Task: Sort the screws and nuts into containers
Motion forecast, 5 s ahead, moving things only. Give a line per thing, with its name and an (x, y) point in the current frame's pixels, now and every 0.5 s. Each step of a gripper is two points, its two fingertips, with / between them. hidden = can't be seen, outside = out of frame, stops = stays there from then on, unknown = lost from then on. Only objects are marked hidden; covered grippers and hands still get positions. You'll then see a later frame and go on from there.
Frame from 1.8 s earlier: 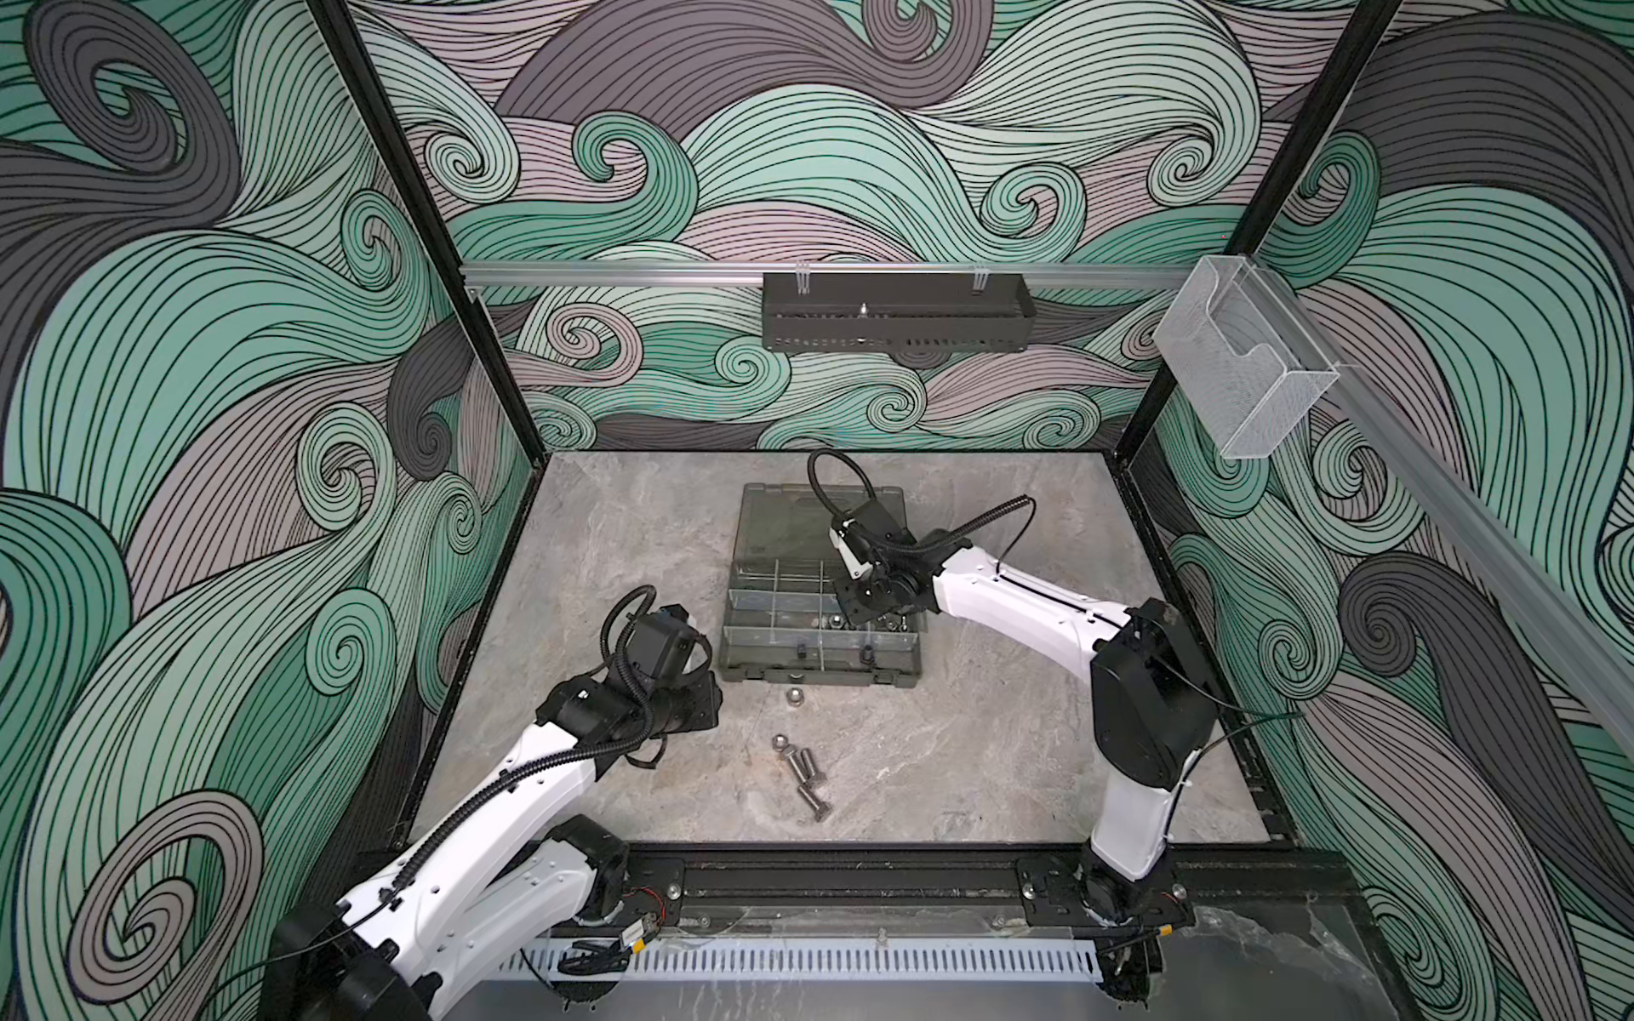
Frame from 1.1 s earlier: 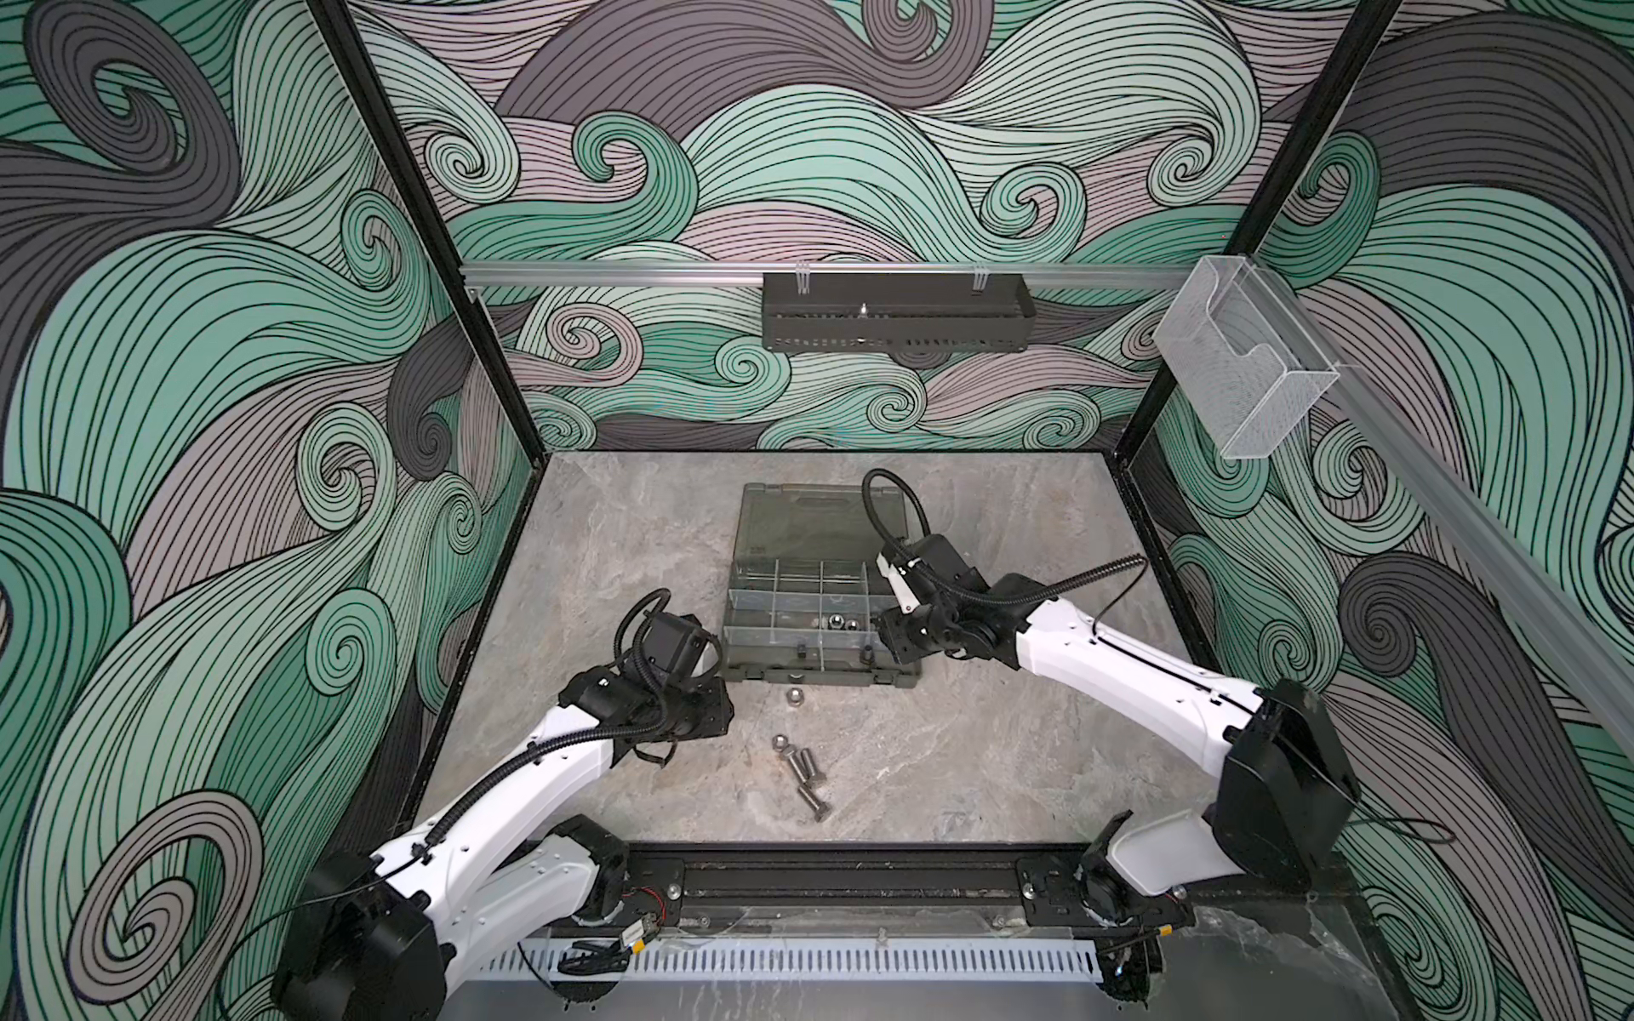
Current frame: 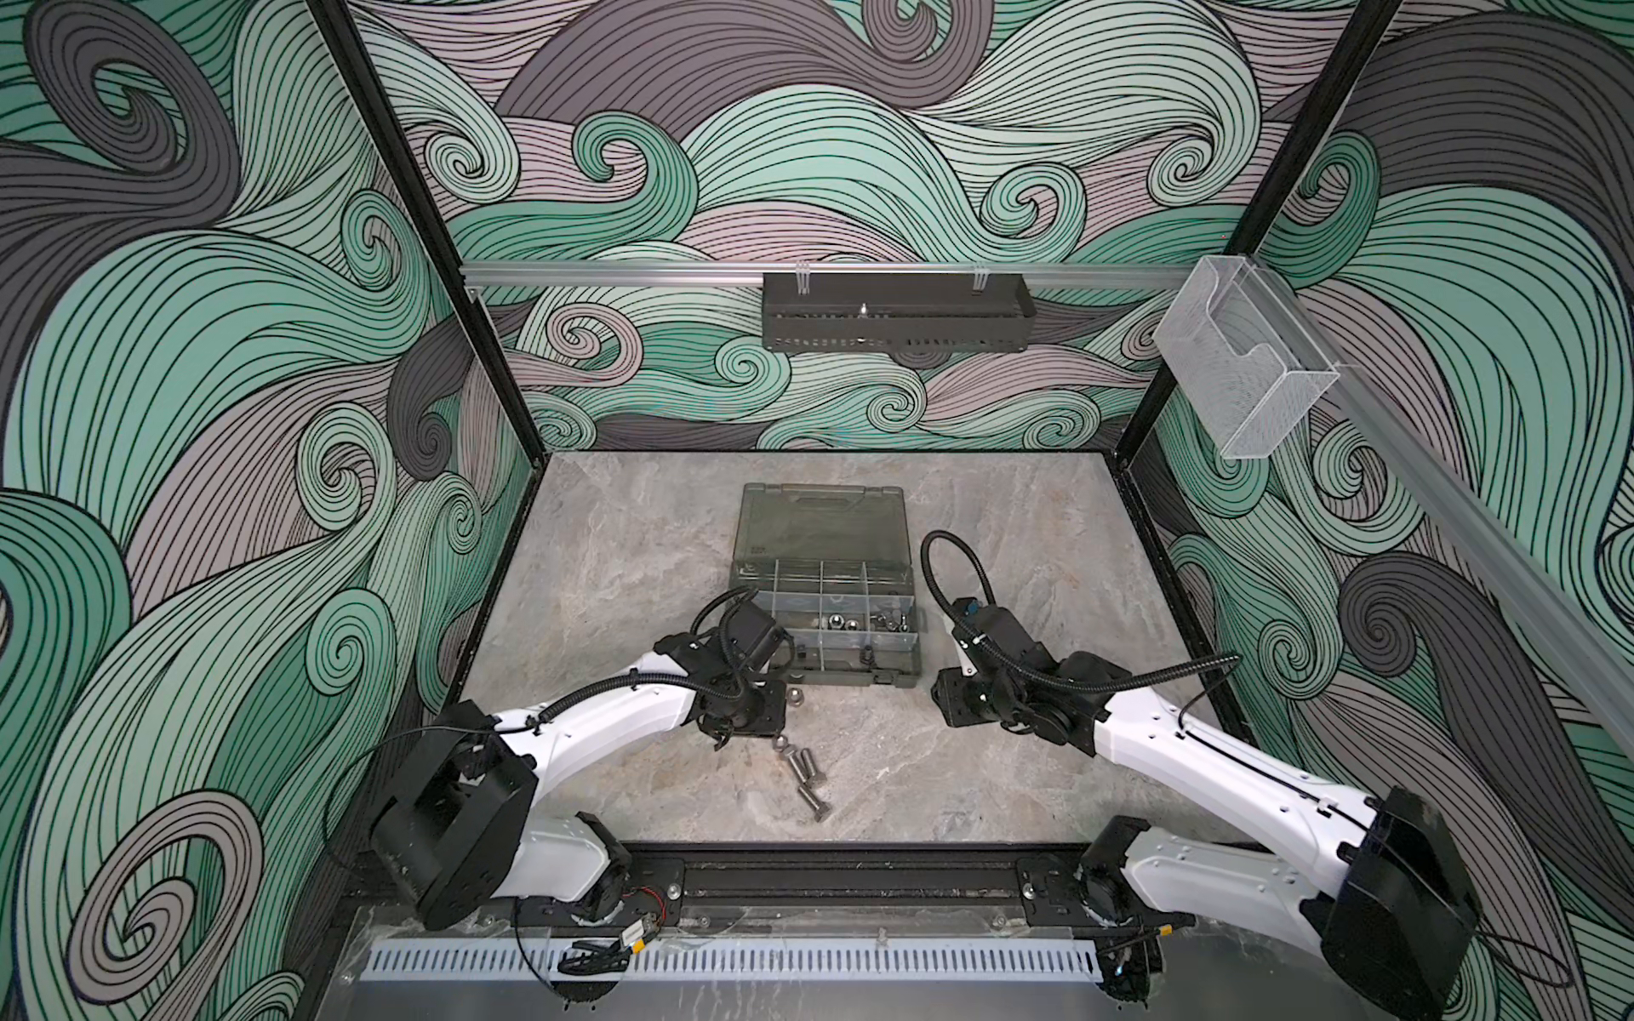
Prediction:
robot's left gripper: (758, 723)/(784, 724) (769, 728)/(796, 731) (769, 737)/(795, 742) (757, 739)/(782, 745) (755, 739)/(776, 745) (763, 740)/(775, 744) (786, 714)/(798, 717) (837, 627)/(848, 631) (837, 608)/(848, 612) (833, 607)/(850, 614) (822, 620)/(839, 626)

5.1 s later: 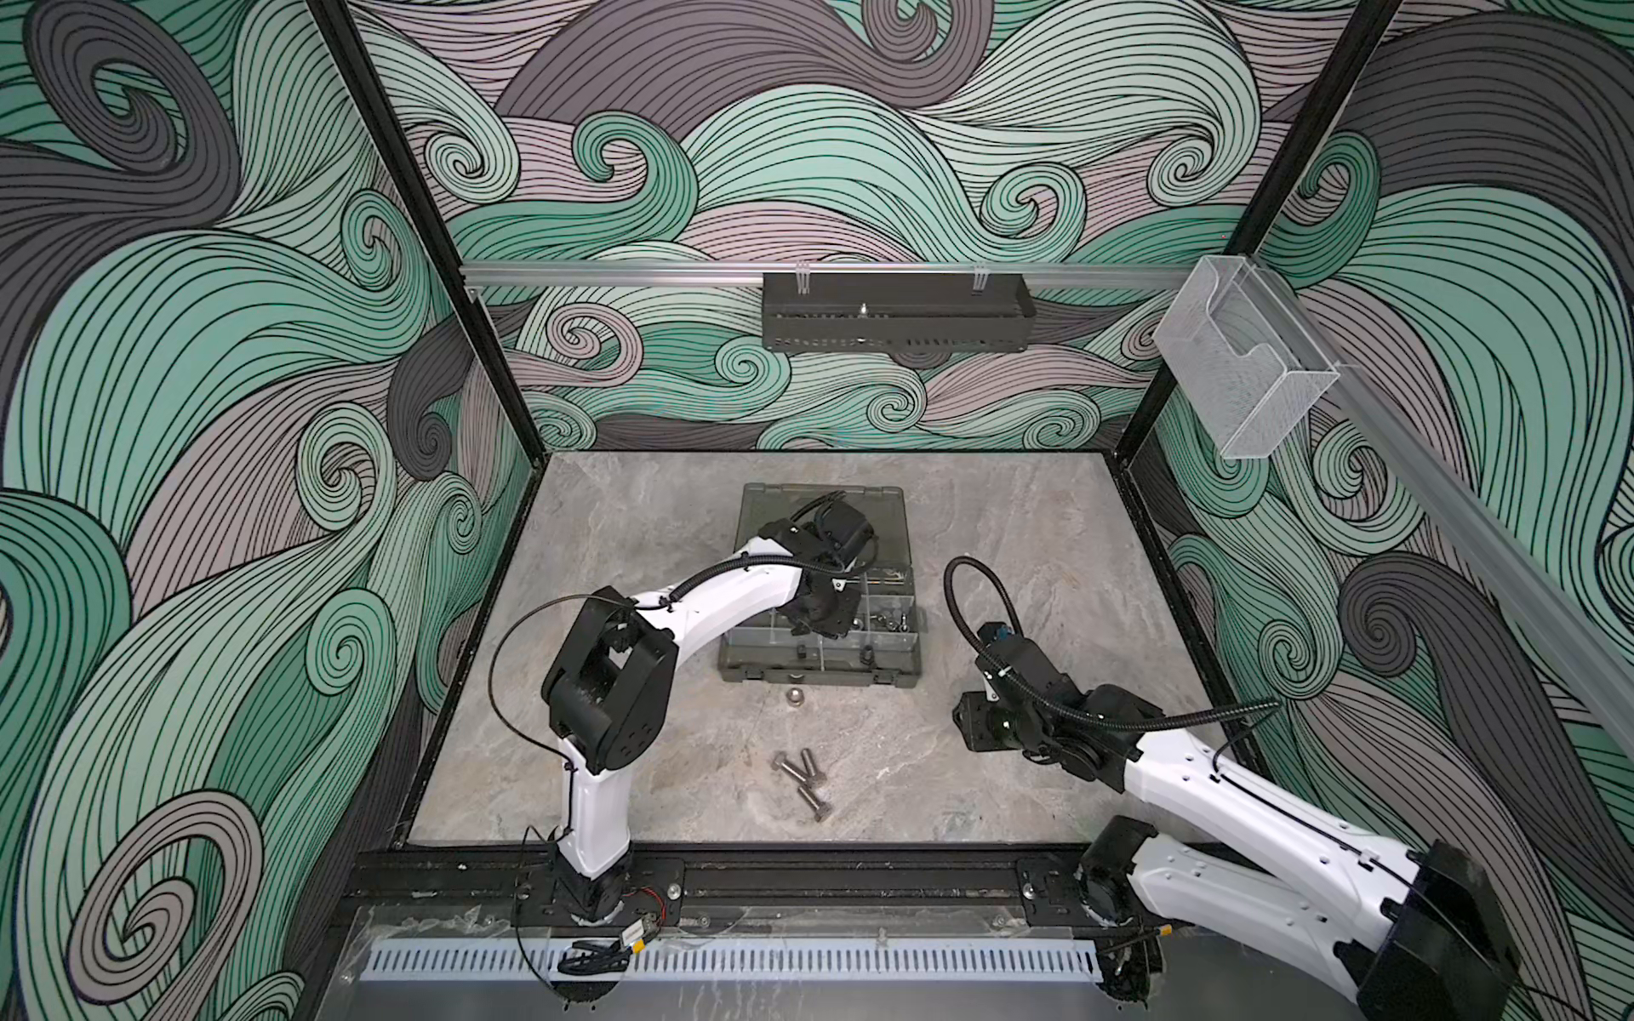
robot's left gripper: (818, 620)/(835, 626) (769, 616)/(788, 620) (709, 621)/(730, 624) (707, 629)/(729, 633) (709, 622)/(730, 626) stops
robot's right gripper: (955, 716)/(977, 715) (954, 718)/(976, 718) (923, 721)/(944, 717) (857, 715)/(877, 707) (802, 707)/(824, 697) (786, 708)/(807, 699) (783, 703)/(802, 695) (785, 701)/(797, 696) (808, 717)/(821, 711) (833, 647)/(846, 642) (848, 610)/(860, 606)

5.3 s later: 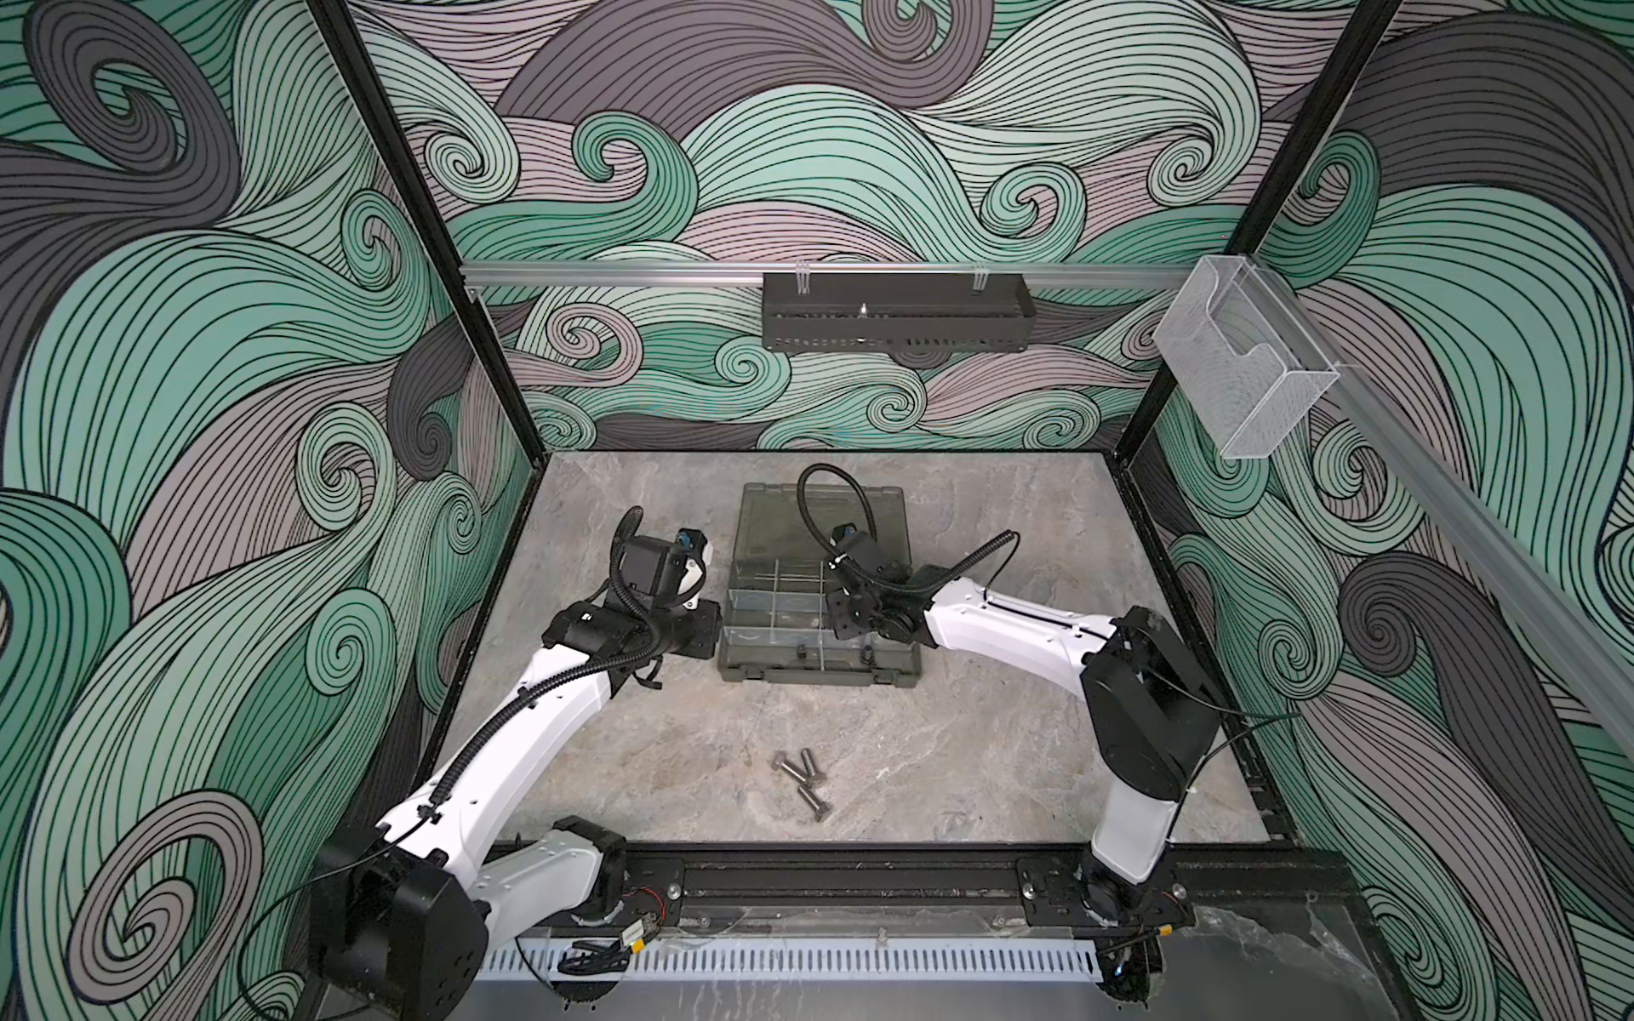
robot's right gripper: (840, 607)/(855, 603) (839, 612)/(857, 607) (845, 618)/(864, 613) (834, 659)/(853, 652) (811, 730)/(830, 720) (800, 750)/(819, 739) (802, 763)/(820, 753) (805, 762)/(813, 757) (811, 748)/(818, 744) (792, 593)/(800, 590) (788, 591)/(796, 587)

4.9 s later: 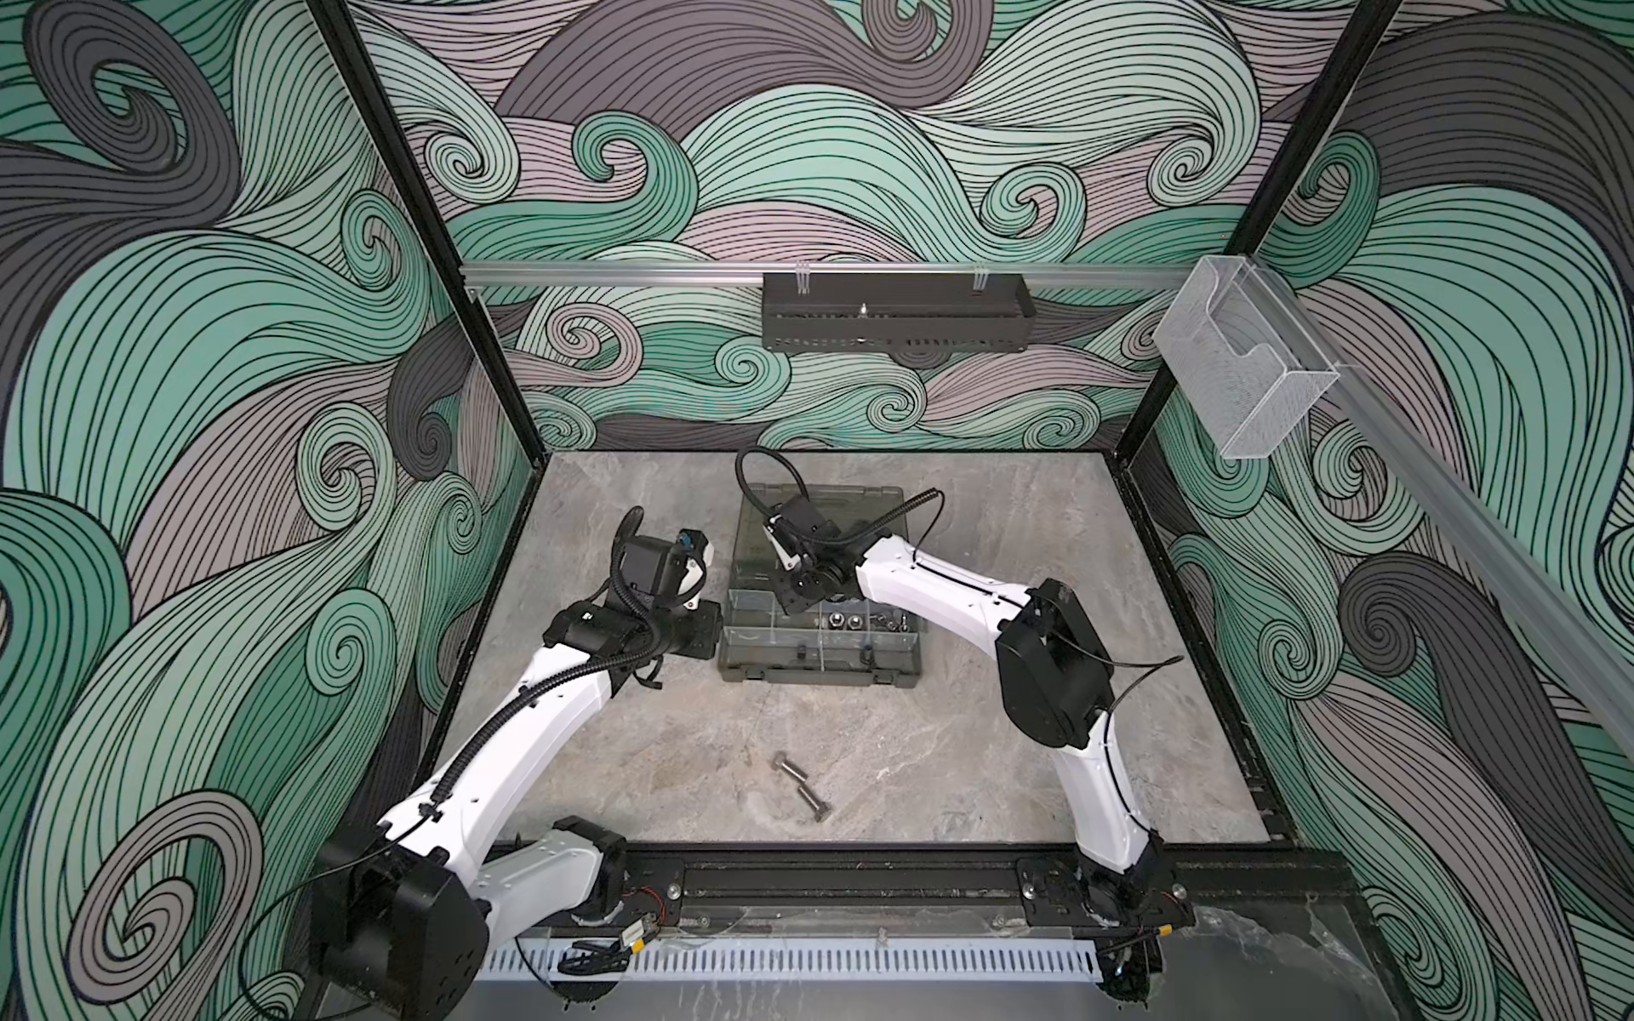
robot's left gripper: (700, 619)/(723, 623) (701, 620)/(723, 623) (702, 620)/(725, 624) (720, 632)/(742, 638) (772, 686)/(788, 707) (792, 746)/(796, 776) (789, 761)/(789, 791) (793, 757)/(794, 782) (794, 762)/(794, 771) (801, 724)/(803, 732) (800, 600)/(804, 606)
robot's right gripper: (788, 589)/(796, 585) (785, 593)/(801, 585) (794, 584)/(812, 576) (846, 621)/(865, 613) (936, 650)/(960, 645) (969, 667)/(993, 666) (973, 673)/(998, 672) stops

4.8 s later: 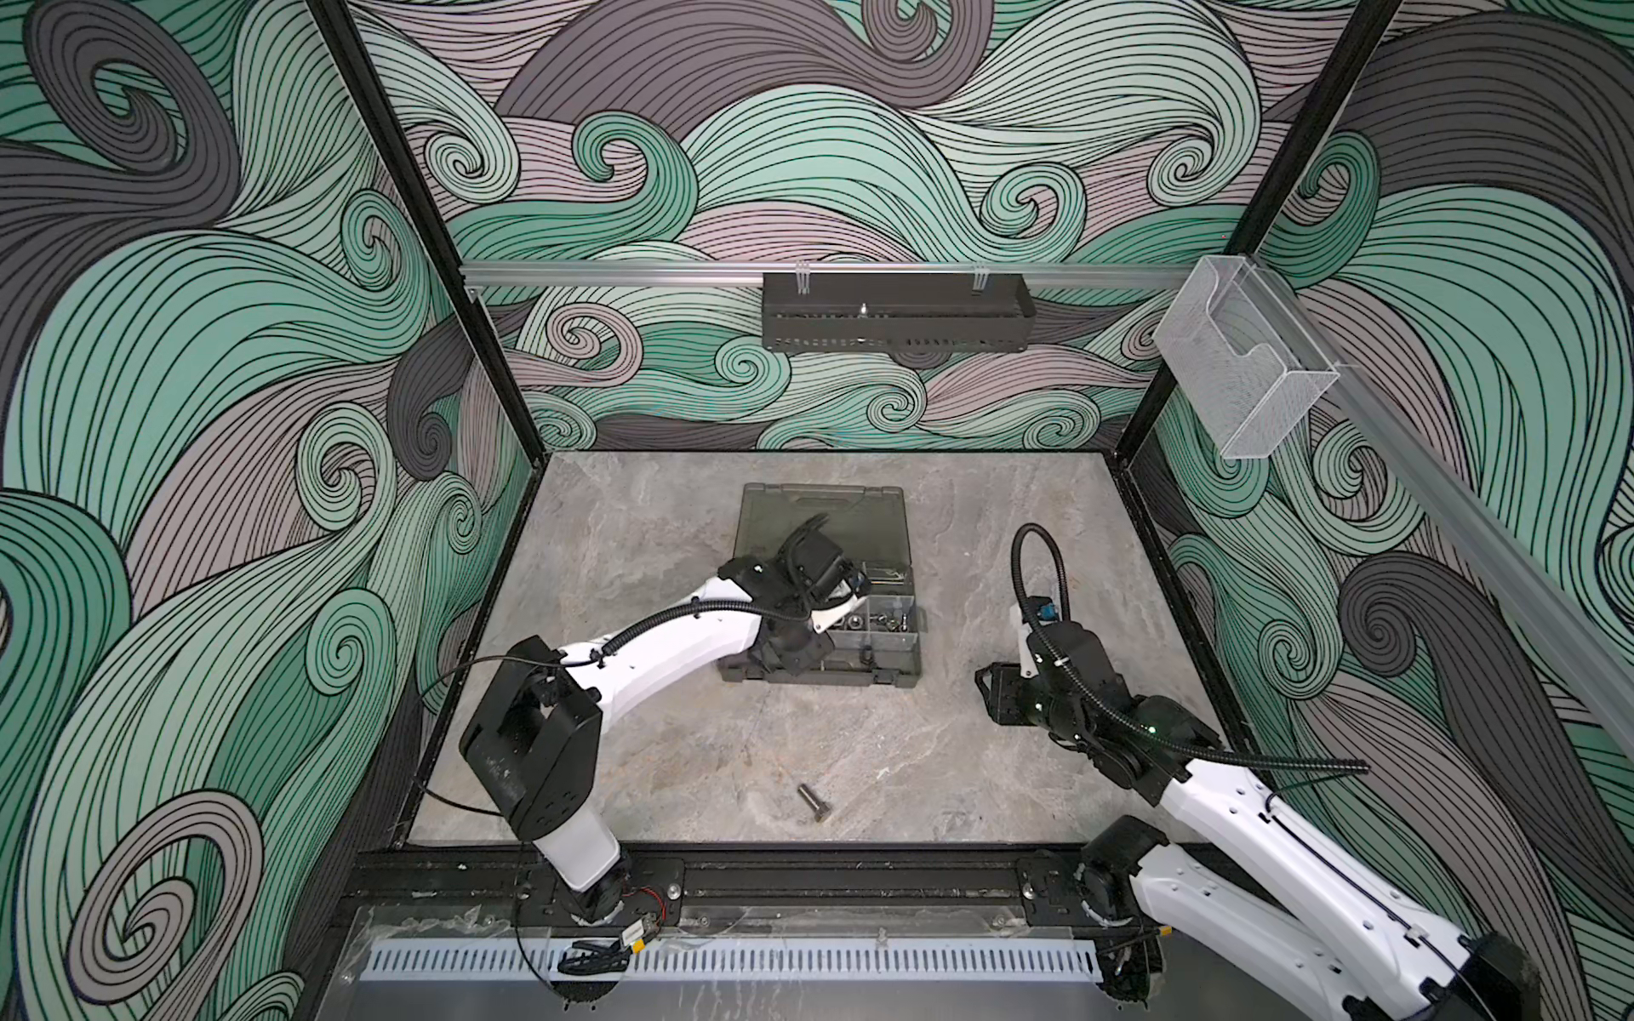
robot's left gripper: (801, 639)/(806, 645) (795, 600)/(800, 605) (786, 598)/(800, 610) (781, 592)/(796, 603) (770, 588)/(785, 598) (731, 603)/(749, 611) (700, 619)/(720, 626) (698, 613)/(718, 618) stops
robot's right gripper: (977, 677)/(1001, 678) (988, 685)/(1012, 687) (990, 693)/(1015, 695) (989, 695)/(1014, 697) (989, 695)/(1014, 697) (954, 712)/(977, 713) (870, 741)/(892, 733) (812, 773)/(833, 762) (800, 796)/(817, 784) stops

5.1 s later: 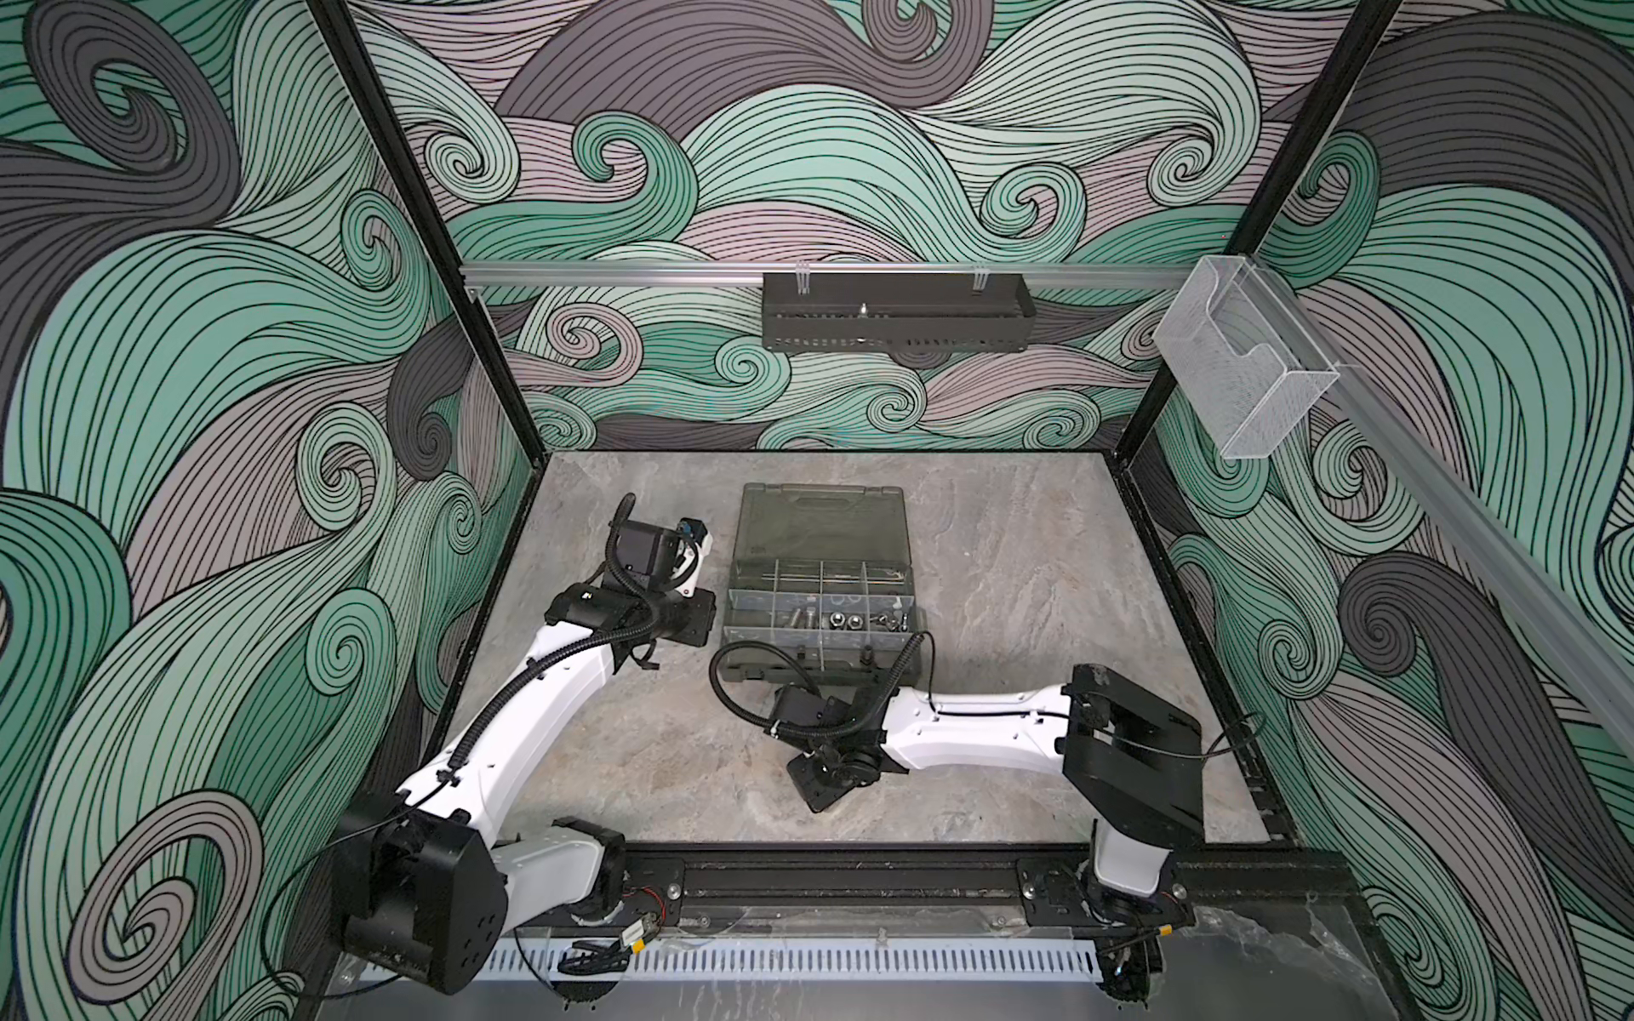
robot's left gripper: (693, 607)/(714, 612) (693, 607)/(714, 612) (693, 607)/(714, 612) (693, 607)/(714, 612) (692, 607)/(713, 611) (691, 607)/(712, 611) (668, 603)/(696, 607) (573, 629)/(637, 610) (577, 599)/(637, 584) (593, 599)/(651, 589) (593, 598)/(652, 588)
robot's right gripper: (812, 786)/(820, 781) (811, 645)/(819, 643) (791, 590)/(798, 589) (792, 592)/(806, 593) (797, 597)/(812, 598) (829, 579)/(846, 578) (1010, 577)/(1035, 579) (1055, 622)/(1125, 637) (1049, 593)/(1113, 609) (1026, 582)/(1086, 590) (1025, 583)/(1085, 591)

